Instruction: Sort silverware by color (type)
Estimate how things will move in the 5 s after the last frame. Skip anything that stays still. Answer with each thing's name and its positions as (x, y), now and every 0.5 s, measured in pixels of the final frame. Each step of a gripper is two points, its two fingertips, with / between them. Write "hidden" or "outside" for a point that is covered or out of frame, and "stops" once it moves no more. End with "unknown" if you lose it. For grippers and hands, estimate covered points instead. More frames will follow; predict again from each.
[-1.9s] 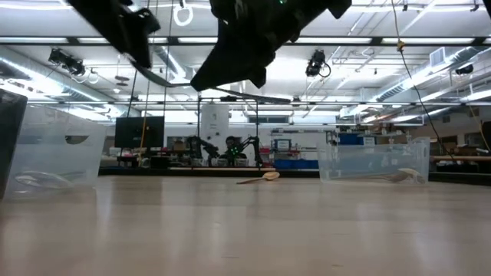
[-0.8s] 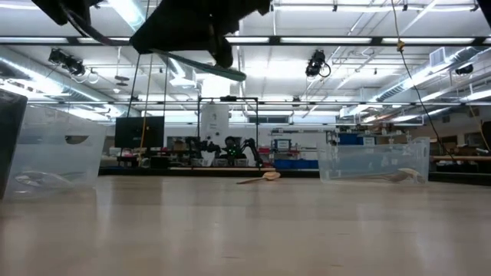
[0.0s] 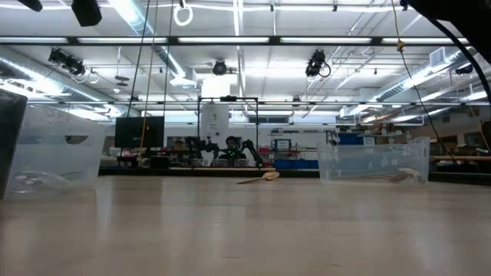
gray-green plastic fork: (29, 3) (9, 20) (12, 54) (32, 78) (48, 81) (41, 48) (38, 28) hidden hidden hidden hidden
robot's left gripper: outside outside outside (8, 5)/outside outside outside outside outside outside outside outside
robot's right gripper: outside outside outside outside outside outside outside outside outside outside/(9, 34) outside

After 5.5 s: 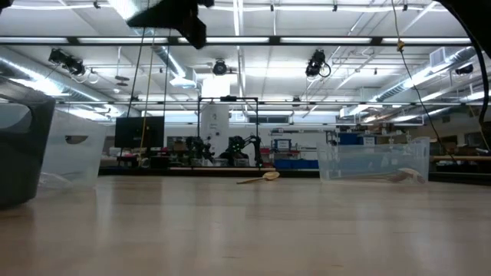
wooden spoon: (260, 179) (260, 179) (260, 179) (260, 179) (260, 179) (260, 179) (260, 179) (260, 179) (259, 179) (255, 173) (254, 146)
robot's left gripper: outside (39, 64)/(26, 63) (105, 59)/(98, 61) (151, 66)/(146, 68) (148, 88)/(147, 88) (138, 51)/(137, 50) (136, 53)/(135, 52) (133, 50)/(132, 49) stops
robot's right gripper: outside/(129, 19) (172, 102)/(182, 111) (219, 152)/(225, 152) (251, 163)/(247, 161) (261, 168)/(254, 165) (263, 173)/(258, 171) (261, 180)/(256, 179) (268, 175)/(264, 173) (270, 181)/(265, 180) (268, 182)/(268, 182) (258, 146)/(258, 146)

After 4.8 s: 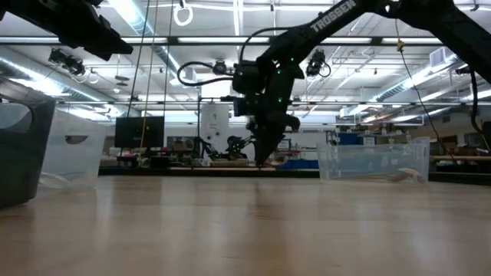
wooden spoon: (249, 163) (262, 121) (284, 105) (308, 110) (322, 108) (336, 117) (343, 130) (351, 138) (360, 145) (367, 160) (371, 177)
robot's right gripper: (260, 164)/(260, 164) (264, 120)/(264, 120) (292, 102)/(293, 102) (318, 114)/(318, 114) (330, 111)/(331, 111) (344, 117)/(344, 117) (349, 132)/(349, 132) (355, 147)/(355, 147) (358, 148)/(358, 148) (383, 155)/(383, 155) (376, 149)/(381, 148)

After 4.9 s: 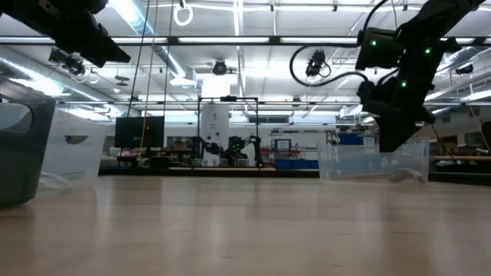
robot's left gripper: (129, 59)/(128, 58) (131, 62)/(131, 62) (126, 74)/(126, 74) (127, 77)/(127, 77) (130, 70)/(130, 69) (131, 64)/(130, 64) stops
robot's right gripper: (384, 156)/(389, 156) (345, 112)/(350, 115) (336, 80)/(338, 87) (347, 82)/(348, 89) (350, 78)/(353, 84) (352, 82)/(355, 86) stops

